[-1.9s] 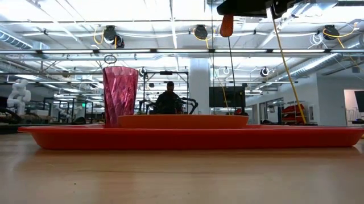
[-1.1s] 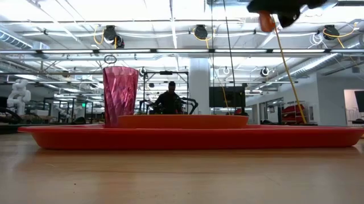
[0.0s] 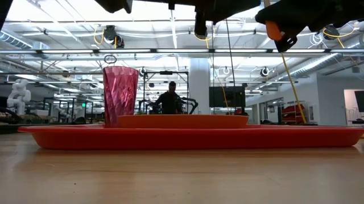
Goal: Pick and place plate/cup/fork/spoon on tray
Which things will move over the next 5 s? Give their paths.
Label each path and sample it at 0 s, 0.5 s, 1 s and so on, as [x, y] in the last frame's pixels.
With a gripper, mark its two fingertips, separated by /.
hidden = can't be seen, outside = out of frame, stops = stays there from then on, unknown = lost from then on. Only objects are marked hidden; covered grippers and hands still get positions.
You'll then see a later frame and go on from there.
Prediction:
fork with orange handle: [270, 12] [267, 14] [267, 14] [242, 18] [226, 27] [226, 39] [227, 43] [225, 47] [221, 52] [219, 57] [224, 58]
robot's left gripper: [259, 2]/outside [264, 6]/outside [266, 7]/[269, 1] [255, 17]/[255, 17] [225, 23]/[225, 23] [229, 42]/[230, 42] [234, 46]/[234, 46] [229, 52]/[229, 52] [221, 64]/[221, 64] [220, 65]/[220, 65] [219, 60]/[228, 59]
robot's right gripper: [255, 22]/[255, 22] [252, 24]/[252, 24] [252, 25]/[252, 25] [250, 26]/[248, 34] [247, 25]/[249, 35] [242, 21]/[248, 28] [227, 26]/[234, 34] [229, 38]/[235, 41] [216, 49]/[221, 52] [215, 52]/[217, 53] [215, 52]/[215, 52]

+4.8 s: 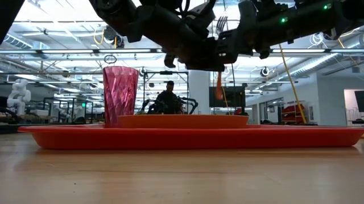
fork with orange handle: [220, 58] [230, 58] [250, 63] [269, 92] [268, 109] [263, 120] [262, 121] hidden hidden hidden hidden
robot's left gripper: [222, 67]/[224, 67] [209, 34]/[221, 28] outside outside outside outside outside outside outside outside outside
robot's right gripper: [214, 52]/[215, 52] [221, 51]/[221, 51] [238, 57]/[238, 57] [249, 86]/[249, 87] [249, 103]/[249, 103] [244, 121]/[244, 121] [244, 121]/[244, 122] [244, 126]/[247, 128] [242, 110]/[246, 113] [281, 119]/[282, 120] [289, 138]/[291, 139]

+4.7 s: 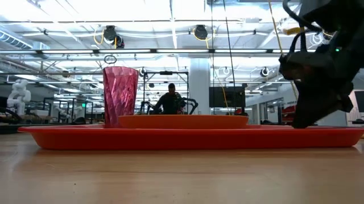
robot's right gripper: [287, 129]/[289, 130] [289, 139]/[291, 139] [285, 135]/[287, 136] [284, 135]/[286, 136] [274, 142]/[275, 143] [273, 131]/[274, 133] [277, 124]/[278, 126] [278, 139]/[279, 141] [279, 142]/[281, 144] [285, 145]/[287, 147] [295, 139]/[296, 141]

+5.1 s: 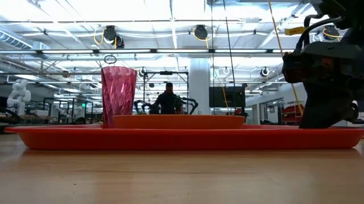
robot's right gripper: [294, 139]/[296, 140] [290, 136]/[292, 138] [287, 141]/[288, 143] [285, 141]/[286, 142] [282, 139]/[284, 141] [282, 138]/[283, 140] [282, 119]/[283, 121] [308, 113]/[310, 114] [311, 114]/[314, 113] [304, 123]/[310, 121] [306, 133]/[311, 130]

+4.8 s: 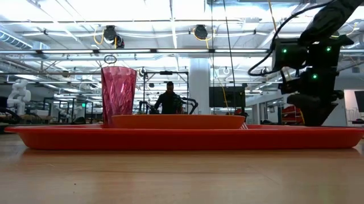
spoon with yellow handle: hidden hidden hidden [311, 122] [308, 130] [307, 131] [305, 126] [294, 92] [257, 28] [258, 0] [245, 3]
robot's right gripper: [303, 129]/[308, 127] [308, 134]/[310, 133] [301, 122]/[302, 122] [284, 102]/[284, 102] [295, 114]/[295, 114] [311, 135]/[311, 130] [307, 135]/[307, 134] [281, 97]/[281, 98] [249, 30]/[248, 34] outside outside

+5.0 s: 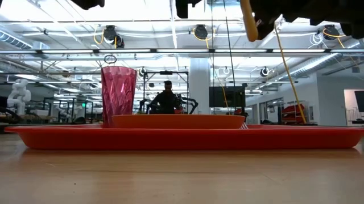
spoon with yellow handle: [245, 3] [234, 12] [237, 18] [228, 20] [219, 22] [220, 23] [230, 13] [239, 4] [234, 9] [219, 23] [208, 33]
robot's left gripper: outside outside outside [225, 4]/[227, 2] [217, 13]/[218, 11] [218, 11]/[219, 9] [221, 9]/[225, 4] outside outside [222, 6]/[223, 5] [210, 21]/[210, 21]
robot's right gripper: outside [224, 12]/[224, 16] [225, 19]/[225, 25] [225, 31]/[230, 34] [230, 25]/[235, 27] [213, 26]/[218, 30] [213, 29]/[213, 30] outside outside/[220, 0] [225, 21]/[227, 27] [217, 36]/[225, 37]

